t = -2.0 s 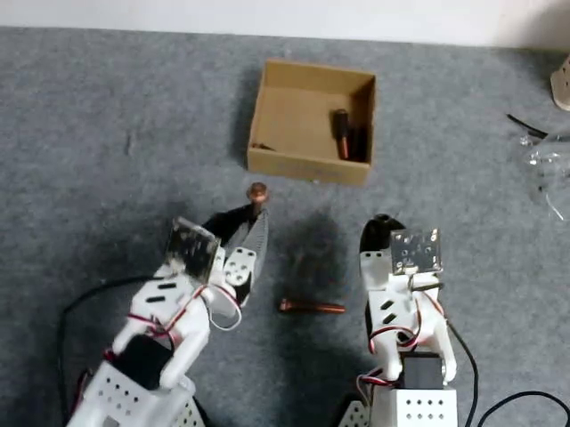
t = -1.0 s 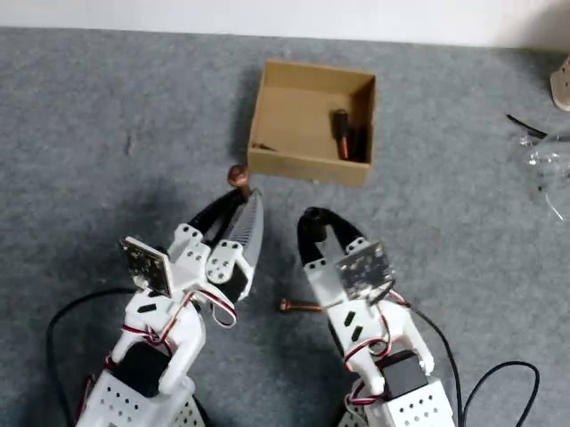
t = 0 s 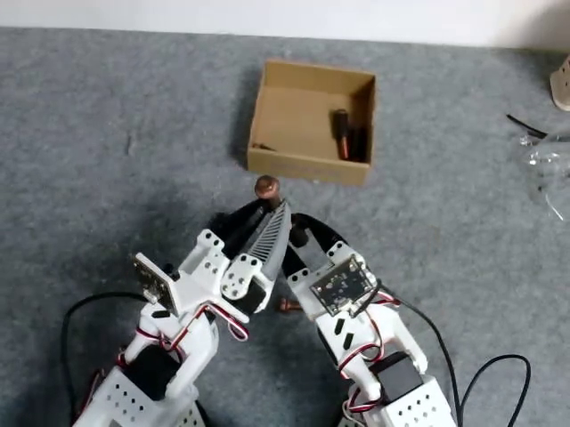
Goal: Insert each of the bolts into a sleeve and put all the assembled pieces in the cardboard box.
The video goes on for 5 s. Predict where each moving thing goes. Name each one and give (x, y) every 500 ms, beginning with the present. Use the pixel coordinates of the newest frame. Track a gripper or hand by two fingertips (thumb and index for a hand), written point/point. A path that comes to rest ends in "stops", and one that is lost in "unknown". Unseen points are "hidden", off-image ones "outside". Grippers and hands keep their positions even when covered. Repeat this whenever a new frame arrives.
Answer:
copper bolt: (277, 203) (275, 204) (272, 201) (270, 202) (270, 202) (271, 204) (272, 207) (287, 215) (307, 223) (307, 216) (343, 212)
black sleeve: (297, 232) (297, 232) (291, 235) (289, 237) (288, 238) (287, 235) (286, 233) (294, 230) (305, 223) (307, 217) (343, 212)
left gripper: (270, 197)/(285, 200) (268, 198)/(283, 201) (263, 196)/(279, 198) (262, 196)/(278, 198) (261, 197)/(278, 198) (263, 199)/(279, 201) (265, 203)/(281, 204) (259, 202)/(285, 208) (243, 195)/(276, 206) (219, 181)/(224, 183) (220, 191)/(225, 193)
right gripper: (283, 224)/(300, 213) (283, 224)/(300, 213) (278, 227)/(295, 216) (276, 229)/(292, 218) (274, 230)/(291, 220) (274, 227)/(291, 217) (273, 225)/(290, 215) (281, 221)/(299, 211) (291, 214)/(311, 204) (292, 207)/(313, 197) (329, 201)/(351, 194)

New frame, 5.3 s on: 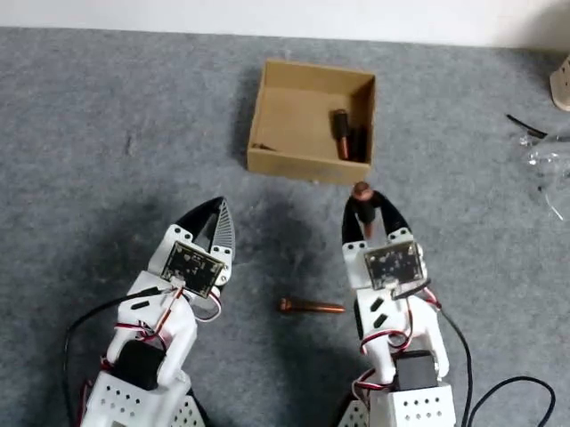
copper bolt: (364, 210) (348, 215) (344, 192) hidden hidden hidden hidden hidden (286, 147) hidden hidden
black sleeve: (364, 209) (347, 214) (344, 192) hidden hidden hidden hidden hidden (286, 146) hidden hidden
left gripper: (221, 197)/(225, 199) (221, 197)/(225, 199) (221, 197)/(226, 199) (223, 197)/(227, 200) (226, 198)/(231, 201) (226, 198)/(231, 201) (226, 198)/(231, 201) (223, 197)/(227, 200) (210, 191)/(215, 194) (196, 189)/(201, 192) (162, 188)/(168, 189)
right gripper: (352, 197)/(374, 191) (332, 205)/(354, 196) (328, 172)/(349, 163) (322, 118)/(342, 112) (325, 120)/(345, 115) (308, 132)/(327, 127) (296, 142)/(317, 137) (296, 140)/(324, 133) (287, 119)/(312, 111) (231, 157)/(255, 143) (223, 192)/(245, 178)
human hand: outside outside outside outside (418, 420)/(446, 398) (379, 423)/(402, 407) (347, 424)/(367, 415) outside outside outside outside

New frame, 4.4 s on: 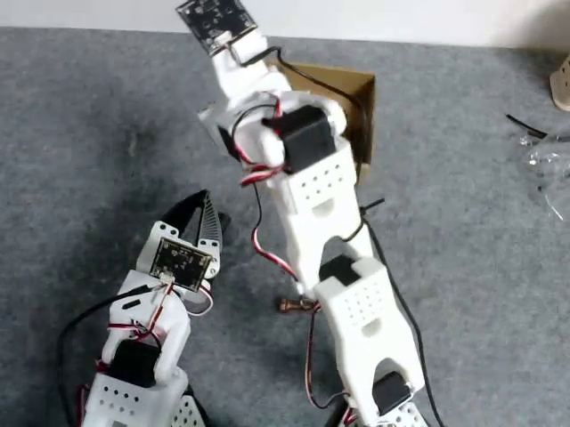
left gripper: (205, 189)/(209, 192) (171, 188)/(177, 190) (137, 187)/(144, 188) (114, 194)/(120, 195) (91, 202)/(97, 203) (85, 204)/(91, 205) stops
right gripper: (233, 148)/(257, 134) (225, 183)/(248, 169) (217, 217)/(238, 203) (210, 221)/(238, 215) (203, 222)/(238, 224) (202, 223)/(239, 229) (203, 224)/(241, 232) (204, 226)/(243, 236) (205, 225)/(243, 236) (206, 224)/(244, 235) (210, 223)/(234, 232)

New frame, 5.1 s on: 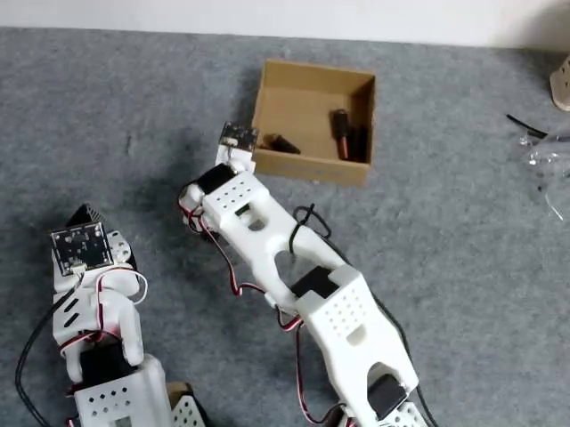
black sleeve: (219, 228) (225, 229) (263, 195) (331, 177) (372, 198) (389, 232) (402, 246) (404, 248) (406, 241) stops
left gripper: (85, 204)/(90, 205) (85, 204)/(90, 205) (89, 202)/(94, 203) (90, 202)/(95, 203) (97, 200)/(103, 201) (110, 197)/(115, 199) (123, 196)/(128, 198) (151, 195)/(157, 200) (213, 205)/(216, 228) (265, 236)/(263, 269) (278, 265)/(276, 296)
right gripper: (211, 222)/(230, 230) (217, 223)/(235, 231) (254, 190)/(273, 198) (322, 171)/(341, 179) (361, 191)/(382, 197) (376, 225)/(397, 228) (391, 239)/(412, 244) (393, 241)/(413, 246) (395, 234)/(415, 239) stops

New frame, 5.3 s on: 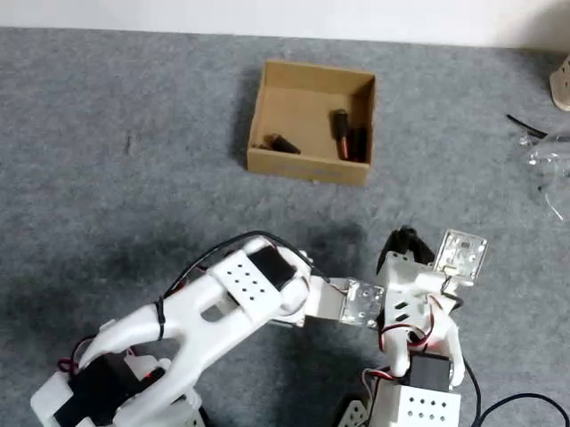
black sleeve: (406, 238) (412, 239) (415, 240) (417, 240) (427, 243) (434, 245) (439, 246) (443, 248) (460, 254) (469, 258) (469, 257)
copper bolt: hidden (311, 307) (310, 309) (310, 310) (310, 314) (310, 314) (310, 314) (310, 315) (310, 315) stops
left gripper: (287, 281)/(283, 311) (295, 285)/(292, 311) (296, 290)/(294, 314) (297, 296)/(296, 318) (299, 304)/(300, 320) (301, 304)/(302, 321) (301, 305)/(302, 321) (302, 305)/(303, 321) (302, 305)/(303, 321) (304, 309)/(305, 323) (305, 312)/(306, 323)
right gripper: (395, 231)/(416, 236) (401, 232)/(422, 238) (403, 233)/(424, 238) (405, 233)/(427, 239) (417, 235)/(437, 242) (423, 237)/(444, 244) (428, 238)/(448, 246) (433, 239)/(453, 247) (450, 245)/(470, 255) (460, 248)/(479, 259) (459, 247)/(479, 258)

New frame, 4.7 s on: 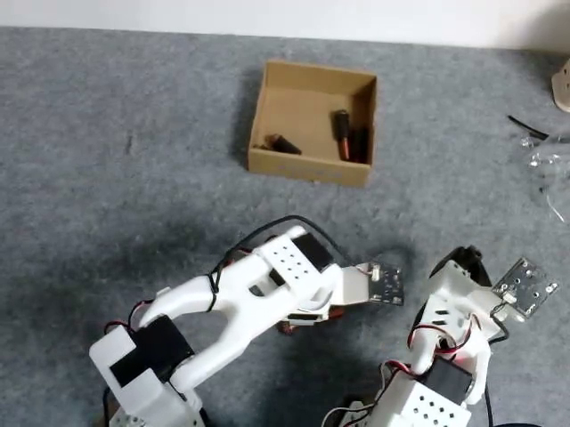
black sleeve: (469, 258) (468, 256) (468, 256) (463, 252) (463, 252) (463, 252) (463, 252) (463, 252) (463, 252) (463, 252) (459, 250)
copper bolt: (311, 319) (311, 319) (311, 319) (311, 319) (311, 319) hidden hidden hidden hidden (223, 235) (200, 254)
left gripper: (305, 311)/(306, 325) (305, 313)/(306, 321) (289, 281)/(289, 295) (274, 281)/(279, 310) (297, 300)/(304, 333) (308, 309)/(313, 333) (311, 312)/(314, 329) (305, 305)/(308, 316) (271, 262)/(276, 272) (217, 231)/(222, 241) (194, 249)/(195, 260)
right gripper: (460, 248)/(479, 259) (459, 246)/(478, 257) (459, 246)/(478, 257) (453, 243)/(473, 253) (453, 243)/(473, 253) (453, 243)/(473, 253) (453, 243)/(473, 253) (453, 243)/(473, 253) (453, 243)/(473, 253) (453, 243)/(473, 253) (448, 241)/(468, 250)

